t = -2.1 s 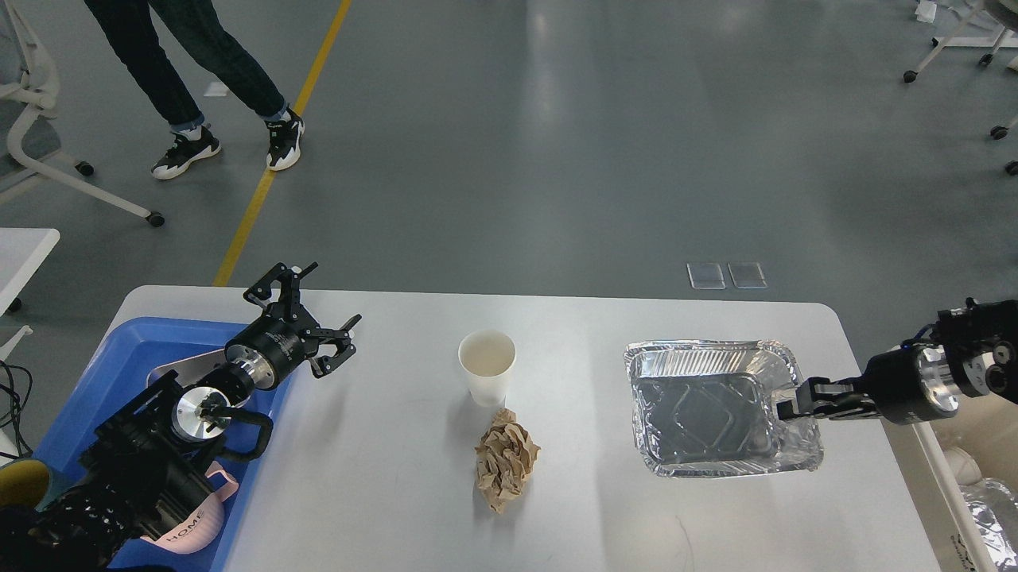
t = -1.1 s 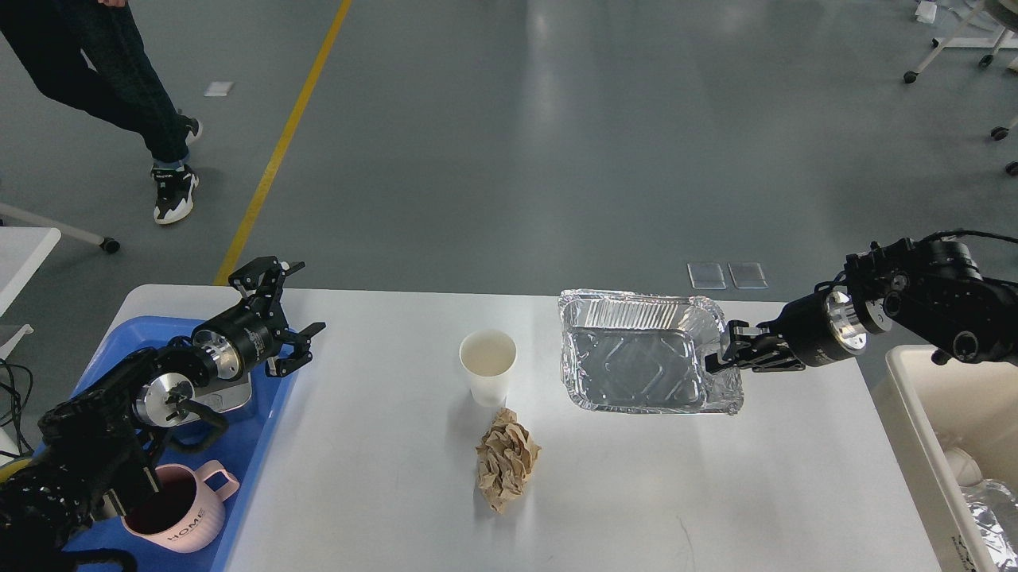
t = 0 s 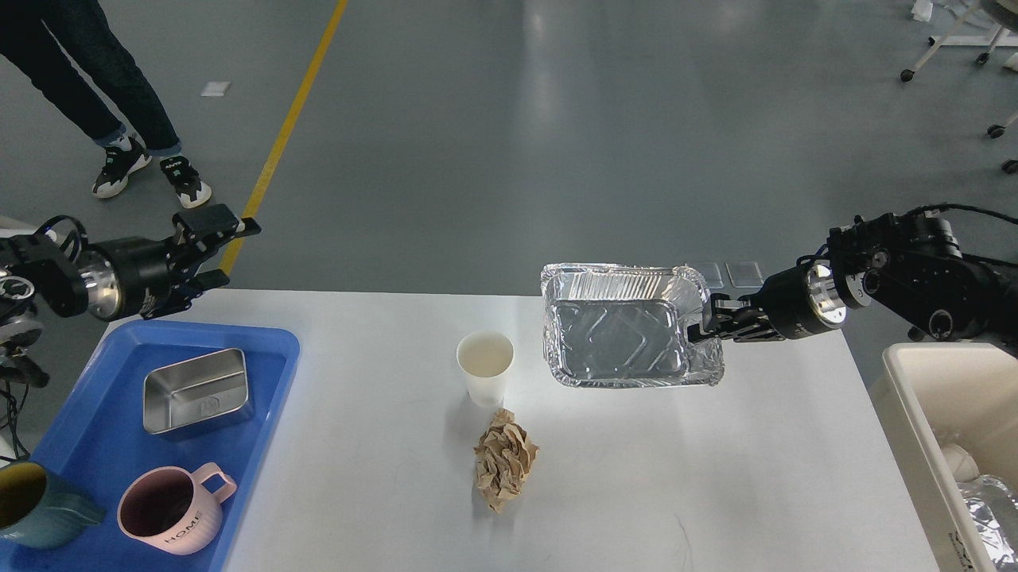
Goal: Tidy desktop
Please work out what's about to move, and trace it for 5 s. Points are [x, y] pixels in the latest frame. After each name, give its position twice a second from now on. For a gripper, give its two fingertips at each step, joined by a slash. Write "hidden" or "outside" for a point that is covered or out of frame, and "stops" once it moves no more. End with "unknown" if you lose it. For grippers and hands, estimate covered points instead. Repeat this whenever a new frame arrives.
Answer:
aluminium foil tray: [630, 326] [627, 308] [627, 296] [625, 297] [628, 303] [625, 305] [625, 305] [625, 305] [625, 305] [625, 310] [621, 349]
white paper cup: [487, 367] [487, 367] [487, 367] [487, 367] [487, 367] [487, 367] [486, 371] [468, 389] [450, 360] [349, 247] [469, 142]
robot's left gripper: [262, 222]/[236, 270] [110, 312]/[49, 344] [47, 311]/outside [248, 291]/[187, 303] [418, 325]/[363, 332] [477, 344]/[424, 355] [490, 352]/[442, 363] [464, 379]/[463, 379] [438, 371]/[438, 371] [326, 261]/[326, 261] [459, 135]/[459, 135]
robot's right gripper: [685, 336]/[685, 336] [682, 319]/[682, 319] [683, 307]/[683, 307] [681, 306]/[681, 306] [684, 312]/[684, 312] [681, 312]/[681, 312] [681, 314]/[681, 314] [681, 314]/[681, 314] [681, 314]/[681, 314] [682, 318]/[682, 318] [676, 347]/[676, 347]

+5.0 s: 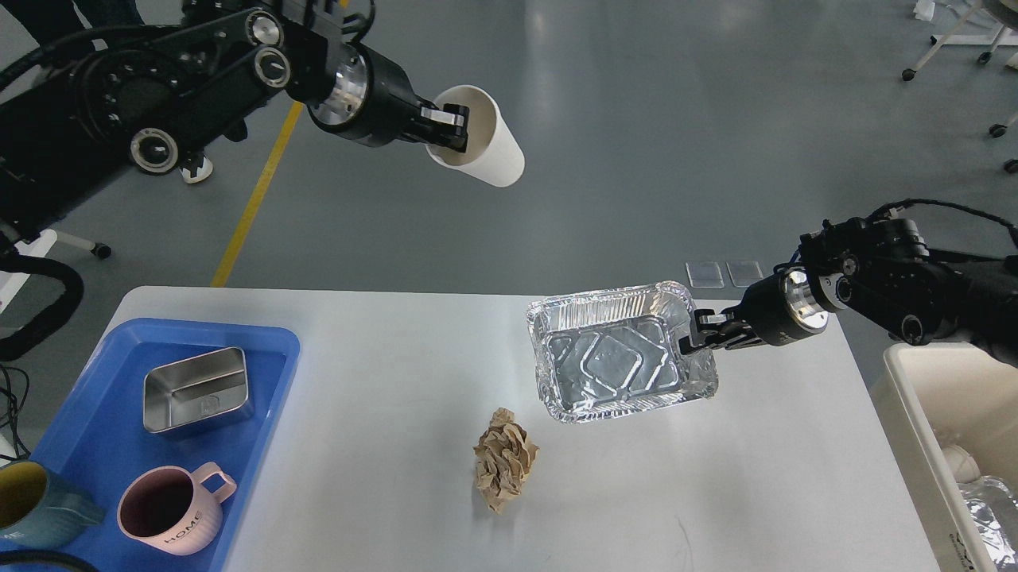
aluminium foil tray: [620, 351] [605, 344] [580, 328] [564, 324] [563, 323] [562, 323] stops
white paper cup: [476, 137] [552, 204] [588, 249] [605, 271] [601, 275] [596, 278] [607, 283] [610, 284] [617, 310] [633, 342] [631, 341]
robot's left gripper: [469, 141]/[469, 141] [584, 237]/[584, 237] [586, 255]/[586, 255] [593, 270]/[593, 270] [576, 278]/[576, 278] [598, 276]/[563, 264] [641, 256]/[573, 246] [632, 132]/[563, 154] [497, 107]/[461, 147] [308, 233]/[285, 272] [82, 272]/[54, 321]
robot's right gripper: [677, 349]/[677, 349] [674, 348]/[674, 348] [634, 334]/[634, 334] [615, 328]/[615, 328] [617, 325]/[617, 325] stops

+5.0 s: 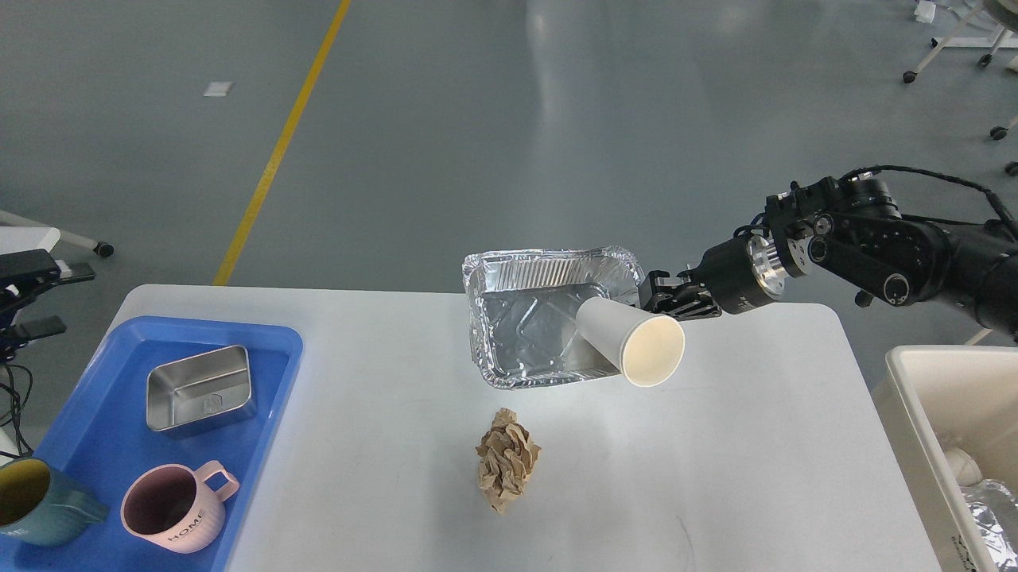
aluminium foil tray: [558, 316] [554, 309] [551, 300] [549, 296] [555, 295] [567, 294] [569, 293] [570, 290] [572, 287] [571, 286] [575, 308]
white paper cup: [631, 342] [630, 332] [629, 323] [628, 320] [631, 319] [638, 319] [638, 319] [639, 318] [638, 316] [635, 316] [639, 335]
crumpled brown paper: [506, 459] [506, 459] [506, 459] [506, 459] [506, 459] [506, 459] [510, 460] [518, 457] [532, 435] [506, 414] [390, 340]
robot's left gripper: [92, 270]/[64, 319] [88, 277]/[55, 315] [12, 347]/outside [2, 352]/outside [333, 334]/[281, 343] [477, 395]/[426, 397] [534, 428]/[482, 428] [534, 444]/[522, 443] [528, 440]/[528, 440] [508, 396]/[508, 396] [380, 332]/[380, 332]
robot's right gripper: [618, 319]/[618, 319] [616, 304]/[616, 304] [615, 298]/[615, 298] [614, 295]/[614, 295] [620, 294]/[620, 294] [633, 295]/[633, 295] [633, 294]/[633, 294] [634, 292]/[634, 292] [635, 301]/[635, 301] [630, 286]/[630, 286] [638, 308]/[638, 308]

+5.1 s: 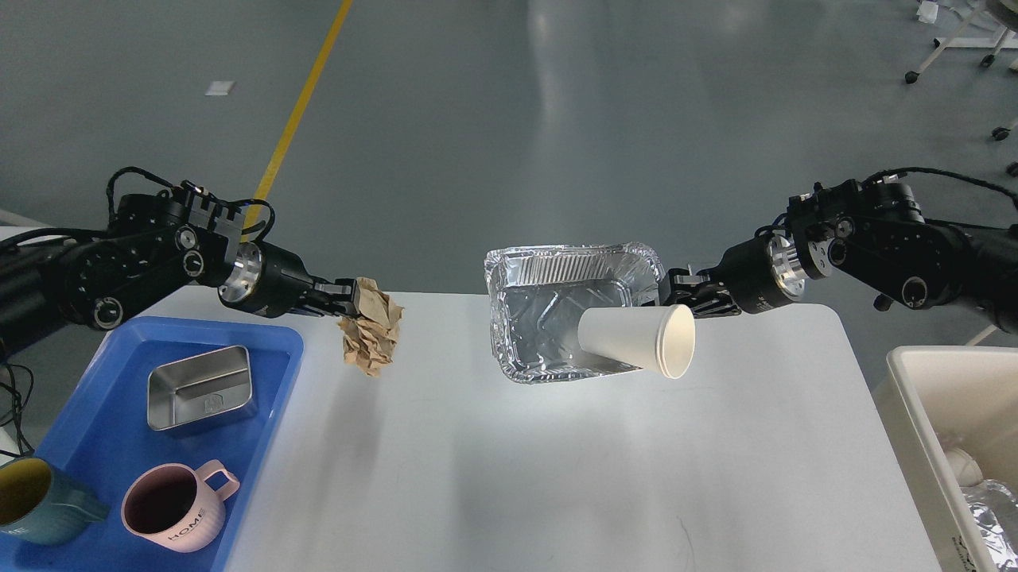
aluminium foil tray: [576, 311] [582, 349] [577, 357] [570, 350] [566, 345] [562, 337] [569, 324] [643, 274] [789, 191] [922, 277] [980, 322]
white paper cup: [639, 338] [641, 373] [635, 378] [627, 372] [622, 366] [621, 358] [625, 348] [689, 307] [817, 245] [952, 336] [989, 372]
crumpled brown paper: [371, 327] [400, 196] [523, 194] [575, 285] [563, 312] [567, 307] [552, 297] [619, 250] [770, 167] [897, 253] [954, 304]
robot's left gripper: [365, 304]/[365, 304] [381, 126]/[381, 126] [548, 183]/[548, 183] [586, 264]/[586, 264] [559, 296]/[559, 296] [603, 261]/[545, 259] outside/[586, 37] outside/[425, 70] [314, 120]/[362, 172] [307, 148]/[353, 198] [305, 153]/[350, 203]
robot's right gripper: [638, 316]/[638, 316] [649, 354]/[649, 354] [640, 358]/[640, 358] [633, 349]/[633, 349] [627, 344]/[627, 344] [625, 333]/[625, 333] [633, 324]/[633, 324] [675, 266]/[675, 266] [862, 231]/[862, 231] [990, 340]/[990, 340] outside

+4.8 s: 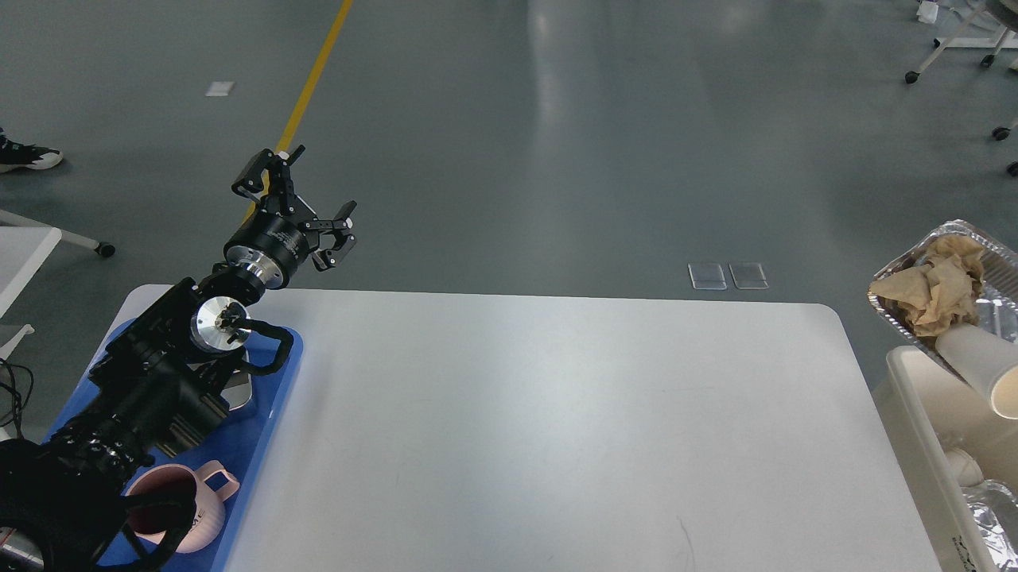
aluminium foil tray: [967, 310] [1005, 344] [1010, 359] [1011, 361] [1012, 366] [991, 437] [991, 491] [988, 483] hidden hidden hidden
white paper cup: [989, 372] hidden hidden hidden hidden [1007, 512] hidden hidden hidden hidden hidden
crumpled brown paper: [934, 286] [994, 339] [1005, 349] [1010, 352] [1013, 358] [983, 427] [989, 499] [995, 521] hidden hidden hidden
robot's right gripper: outside outside outside outside outside outside outside outside [825, 70]/[806, 134] [750, 106]/[717, 166] [817, 87]/[779, 149]

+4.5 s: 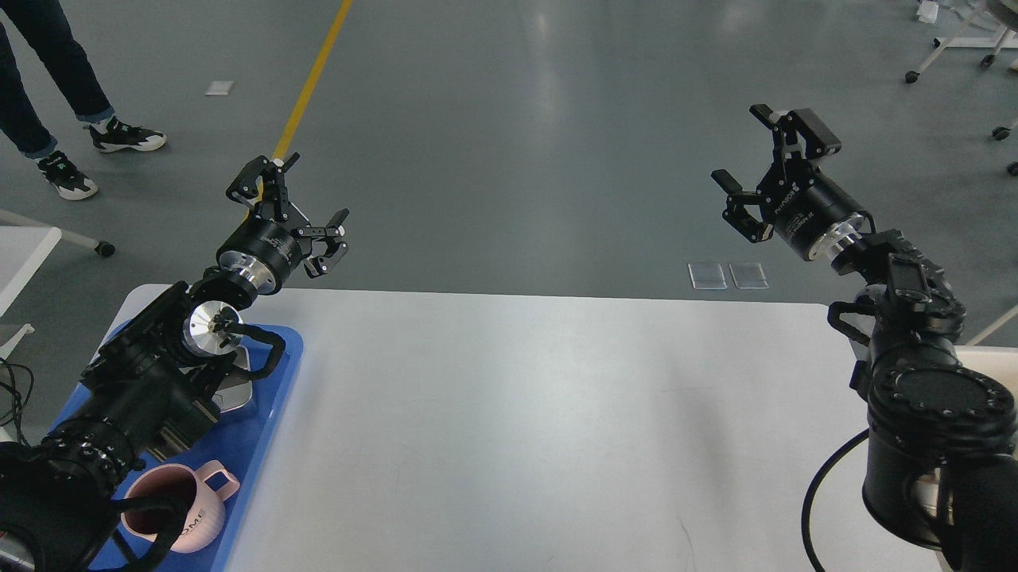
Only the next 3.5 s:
robot's left gripper: [300, 159]/[344, 209] [304, 161]/[347, 211] [334, 160]/[376, 211] [331, 163]/[374, 213] [324, 162]/[368, 212] [331, 163]/[374, 213] [331, 168]/[374, 218] [330, 176]/[373, 225]
robot's right gripper: [748, 106]/[715, 166] [818, 87]/[781, 149] [803, 96]/[772, 158] [833, 56]/[794, 121] [740, 96]/[703, 160] [739, 104]/[704, 166] [707, 128]/[677, 185] [714, 170]/[686, 222]

